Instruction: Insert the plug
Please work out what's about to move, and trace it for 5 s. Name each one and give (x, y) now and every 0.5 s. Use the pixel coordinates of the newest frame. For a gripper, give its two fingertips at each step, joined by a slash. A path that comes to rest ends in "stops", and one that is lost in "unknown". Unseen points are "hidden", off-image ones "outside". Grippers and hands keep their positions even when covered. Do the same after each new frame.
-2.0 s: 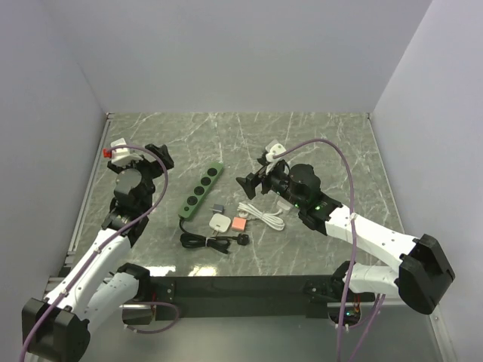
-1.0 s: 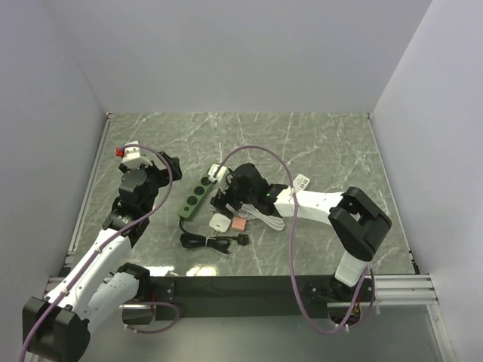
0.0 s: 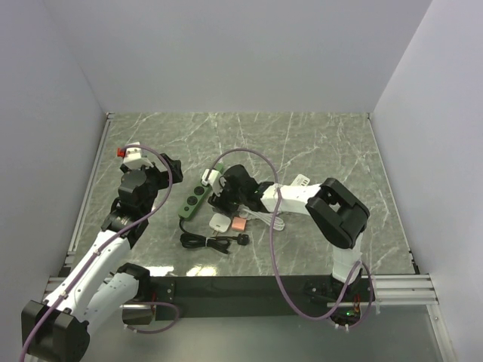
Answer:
gray plug adapter: (218, 209) (217, 207) (220, 179) (223, 187) (227, 189) (227, 187) (216, 175) (214, 169) (221, 172) (230, 177) (234, 175)
robot's left gripper: (154, 167)/(178, 161) (158, 167)/(182, 162) (181, 166)/(202, 170) (203, 170)/(217, 180) (215, 178)/(225, 188) (225, 184)/(228, 186) (213, 171)/(216, 175) (211, 165)/(213, 170) (223, 172)/(224, 179) (232, 174)/(232, 182) (233, 173)/(234, 180)
robot's right gripper: (217, 210)/(222, 198) (219, 209)/(222, 202) (221, 184)/(225, 176) (221, 192)/(225, 184) (223, 191)/(226, 183) (225, 193)/(230, 182) (237, 180)/(251, 159) (243, 170)/(248, 153) (244, 177)/(240, 161) (237, 184)/(234, 170) (233, 184)/(232, 178)

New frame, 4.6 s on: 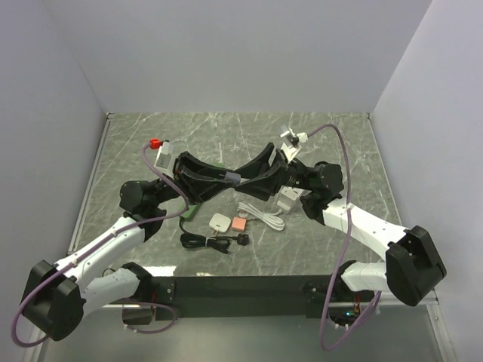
gray plug adapter: (232, 178) (234, 174) (239, 167) (244, 162) (248, 158) (251, 156) (252, 156) (253, 156) (257, 157) (264, 161) (271, 164)
green power strip: (202, 190) (202, 190) (202, 190) (202, 190) (202, 190) (202, 190) (202, 191) (205, 185) (210, 179) (219, 175) (232, 180)
black bundled power cord: (211, 241) (211, 241) (211, 241) (211, 241) (211, 241) (213, 242) (219, 246) (221, 244) (221, 240) stops
robot's left gripper: (232, 174)/(232, 181) (234, 173)/(234, 180) (222, 158)/(231, 176) (187, 175)/(207, 174) (186, 183)/(208, 183) (188, 187)/(211, 189) (197, 188)/(204, 189) (199, 182)/(210, 183) (205, 177)/(215, 179) (214, 171)/(225, 174) (237, 174)/(247, 180)
robot's right gripper: (235, 186)/(232, 173) (233, 184)/(232, 177) (238, 173)/(239, 166) (244, 165)/(247, 161) (247, 163)/(251, 158) (249, 161)/(254, 156) (251, 161)/(255, 156) (251, 160)/(256, 155) (255, 159)/(261, 154) (262, 165)/(268, 161) (269, 165)/(276, 161)

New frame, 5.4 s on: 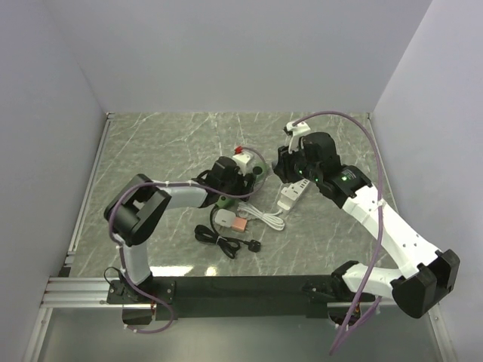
gray plug adapter: (275, 166) hidden hidden hidden (257, 169) (257, 169) hidden hidden hidden hidden hidden
robot's left gripper: (235, 181)/(252, 191) (217, 184)/(235, 190) (216, 189)/(233, 195) (221, 195)/(236, 200) (221, 195)/(236, 200) (221, 194)/(237, 199) stops
robot's right gripper: (275, 169)/(283, 166) (264, 165)/(272, 165) (257, 153)/(264, 155) (260, 166)/(267, 169) (254, 165)/(261, 169) stops

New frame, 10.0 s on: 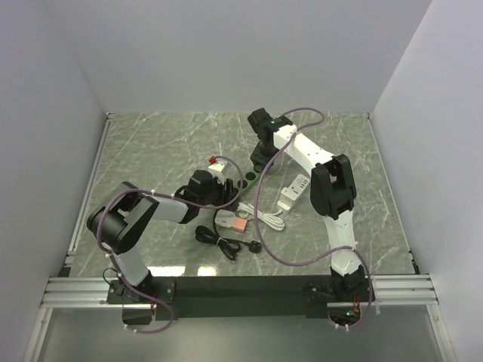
robot's right gripper: (258, 166)/(265, 170) (259, 165)/(265, 168) (259, 164)/(266, 167) (259, 164)/(266, 167) (259, 167)/(266, 169) (259, 167)/(266, 170) (259, 170)/(266, 172) (260, 175)/(268, 177) (260, 179)/(267, 180) (262, 176)/(270, 178) (263, 172)/(270, 173)

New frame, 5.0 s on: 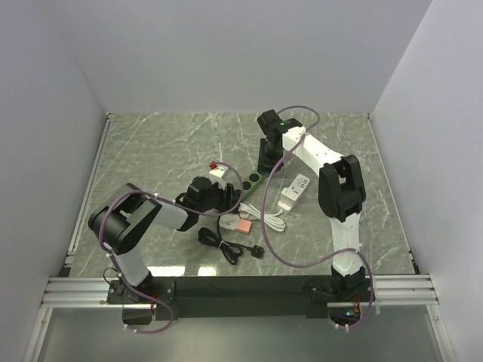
gray plug adapter: hidden hidden (288, 165) (269, 149) (256, 158) (258, 166) (261, 168) (259, 170) (252, 174) (244, 189) (244, 201)
robot's left gripper: (231, 196)/(240, 201) (232, 196)/(242, 201) (232, 196)/(242, 201) (224, 194)/(235, 198) (224, 192)/(234, 198) (227, 193)/(236, 199) (228, 193)/(238, 199) (229, 193)/(238, 199) (221, 191)/(241, 204) (227, 185)/(245, 203) (236, 196)/(248, 216)
robot's right gripper: (263, 172)/(270, 173) (264, 165)/(271, 166) (286, 165)/(293, 166) (267, 147)/(274, 148) (253, 155)/(259, 154) (254, 166)/(259, 165) (258, 168)/(264, 166) (258, 168)/(263, 165) (251, 171)/(256, 168) (243, 186)/(244, 181) (244, 206)/(241, 200)

